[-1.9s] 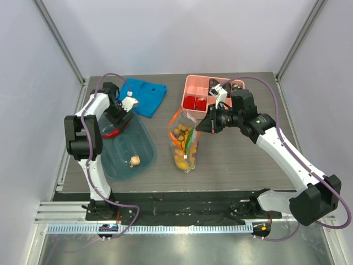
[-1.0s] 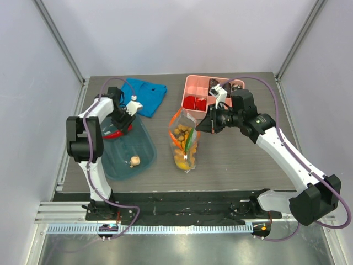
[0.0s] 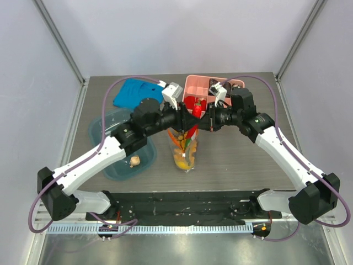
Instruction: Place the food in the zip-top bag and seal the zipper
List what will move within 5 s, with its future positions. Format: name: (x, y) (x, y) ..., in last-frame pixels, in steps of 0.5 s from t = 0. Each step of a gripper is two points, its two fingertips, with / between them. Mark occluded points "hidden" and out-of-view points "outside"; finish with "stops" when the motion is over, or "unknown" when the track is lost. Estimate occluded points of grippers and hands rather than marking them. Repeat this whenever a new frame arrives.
red chili pepper: (194, 121) (186, 136) (182, 137) (183, 140) (184, 141) (184, 141) (183, 143) (182, 148) hidden hidden hidden
garlic bulb: (135, 161) (135, 161) (135, 161) (135, 161) (134, 161) (137, 153) (165, 117) (186, 143) (187, 165) (187, 164) (192, 160)
clear zip-top bag of food with orange zipper: (184, 141) (185, 141) (184, 141) (184, 141) (184, 141) (184, 141) (184, 143) (183, 148) (184, 150) (186, 150) (189, 149)
left gripper: (196, 124)/(199, 119) (187, 136)/(191, 131) (155, 127)/(166, 116) (136, 150)/(148, 143) (132, 166)/(140, 161) (134, 156)/(141, 153) (161, 122)/(165, 115) (178, 143)/(185, 134) (174, 153)/(180, 145) (180, 153)/(184, 149) (186, 154)/(190, 150)
right gripper: (195, 128)/(195, 126) (194, 128)/(195, 126) (194, 128)/(195, 126) (195, 128)/(196, 127) (196, 129)/(196, 127) (196, 129)/(196, 128) (195, 133)/(196, 132) (195, 136)/(195, 134) (193, 136)/(193, 134) (189, 133)/(190, 131) (204, 130)/(216, 136)

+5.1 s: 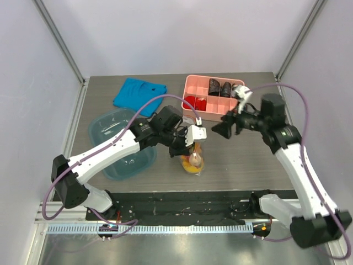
red chili pepper: hidden (193, 149) (199, 146) (200, 147) (200, 147) (199, 148) (198, 148) stops
garlic bulb: (195, 159) (205, 151) (214, 143) (214, 143) (214, 146) (214, 147) stops
clear zip-top bag of food with orange zipper: (191, 148) (195, 144) (199, 142) (199, 142) (200, 142) (200, 144) (199, 144) stops
left gripper: (187, 154)/(191, 150) (196, 150)/(200, 147) (205, 145)/(209, 143) (206, 148)/(210, 146) (203, 148)/(208, 145) (203, 149)/(208, 145) (211, 150)/(215, 148) (214, 146)/(217, 145) (204, 141)/(207, 140) (183, 132)/(185, 131) (165, 128)/(168, 126)
right gripper: (211, 129)/(227, 138) (217, 140)/(226, 152) (217, 139)/(213, 151) (216, 139)/(213, 144) (216, 142)/(215, 143) (217, 144)/(216, 146) (217, 145)/(216, 146) (218, 146)/(217, 147) (220, 147)/(219, 149) (222, 145)/(221, 147) (225, 143)/(224, 145)

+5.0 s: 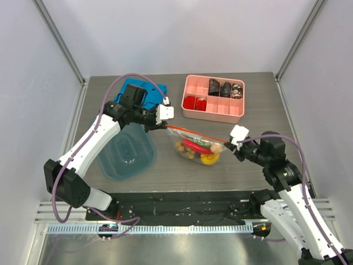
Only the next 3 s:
red chili pepper: (196, 147) (195, 141) (193, 134) (196, 154) (194, 167) (193, 172) (193, 172)
garlic bulb: (216, 148) (214, 141) (213, 132) (215, 150) (214, 165) (211, 171) (211, 171)
clear zip-top bag of food with orange zipper: (197, 145) (195, 139) (193, 132) (195, 149) (195, 155) (195, 160) (195, 160)
left gripper: (165, 128)/(168, 126) (164, 122)/(166, 120) (164, 116)/(166, 114) (167, 152)/(170, 150) (162, 163)/(169, 159) (151, 147)/(163, 142) (136, 114)/(146, 109)
right gripper: (225, 143)/(224, 145) (224, 134)/(223, 136) (223, 125)/(222, 127) (222, 153)/(222, 156) (228, 157)/(223, 173) (229, 137)/(224, 155) (223, 119)/(232, 127)

